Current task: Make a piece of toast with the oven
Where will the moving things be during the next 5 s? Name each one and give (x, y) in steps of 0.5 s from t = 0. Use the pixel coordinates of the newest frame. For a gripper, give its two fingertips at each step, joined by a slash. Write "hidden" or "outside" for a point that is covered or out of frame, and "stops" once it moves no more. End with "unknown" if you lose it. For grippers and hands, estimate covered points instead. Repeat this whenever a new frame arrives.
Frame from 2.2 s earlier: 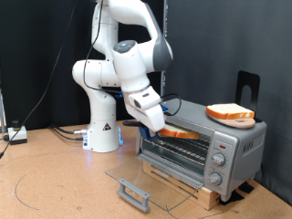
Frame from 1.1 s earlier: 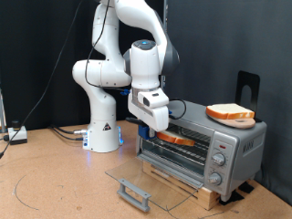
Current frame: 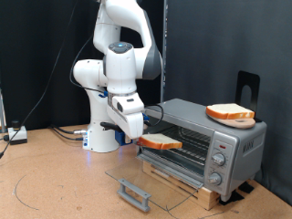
slice of bread: (160, 141) (162, 141) (173, 140) (179, 140) stops
fork with blue grip block: (124, 135) (129, 135) (140, 134) (146, 133) (129, 132) (116, 130) (122, 123) (130, 107) (141, 97) (155, 94) (170, 91)
gripper: (126, 141)/(121, 135) (130, 141)/(125, 135) (147, 139)/(140, 134) (148, 139)/(142, 134) (130, 138)/(125, 134) (113, 136)/(109, 132) (125, 124)/(120, 121) (133, 102)/(128, 100) (148, 97)/(142, 95) (163, 92)/(155, 90) (176, 91)/(168, 89)

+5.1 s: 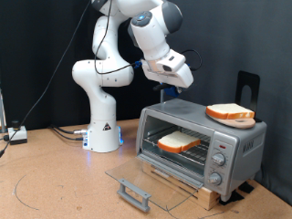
fork with blue grip block: (172, 91) (174, 97) (176, 101) stops
gripper: (177, 92)/(169, 89) (178, 99)/(171, 96) (183, 101)/(172, 98) (188, 87)/(172, 86) (182, 86)/(167, 85) (162, 91)/(148, 88) (143, 94)/(130, 90) (139, 96)/(130, 90) (134, 99)/(136, 88) (123, 107)/(134, 88) (103, 120)/(115, 100)

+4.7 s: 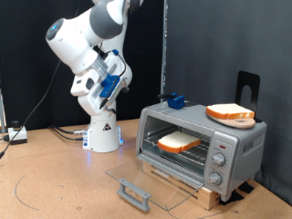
glass oven door with handle: (151, 183) (151, 183) (151, 183) (151, 183) (151, 183) (151, 183) (151, 183) (151, 183) (151, 183) (153, 177) (155, 166)
gripper: (115, 112)/(126, 93) (97, 124)/(109, 104) (93, 131)/(105, 110) (87, 142)/(100, 119) (90, 146)/(102, 123) (101, 159)/(111, 135) (96, 170)/(107, 148) (97, 183)/(108, 162) (110, 177)/(118, 155) (114, 164)/(119, 142) (120, 150)/(122, 126)

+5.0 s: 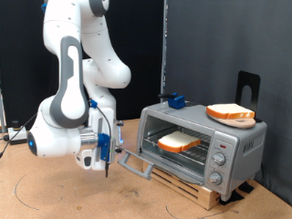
glass oven door with handle: (155, 166) (164, 153) (172, 146) (175, 145) stops
gripper: (120, 150)/(122, 126) (134, 142)/(135, 118) (148, 133)/(149, 111) (140, 136)/(144, 114) (120, 144)/(129, 122) (124, 142)/(129, 118) (127, 152)/(132, 127) (141, 158)/(145, 132) (152, 172)/(158, 145) (165, 175)/(168, 148) (173, 184)/(176, 156)

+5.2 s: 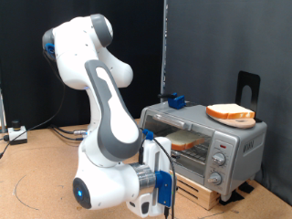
gripper: (175, 186)/(178, 158) (191, 193)/(193, 165) (208, 192)/(209, 166) (215, 192)/(217, 166) (217, 184)/(218, 173) (217, 182)/(217, 178) (217, 182)/(217, 179) (218, 181)/(217, 178) (218, 180)/(217, 177) (218, 180)/(217, 177) (216, 185)/(212, 166)

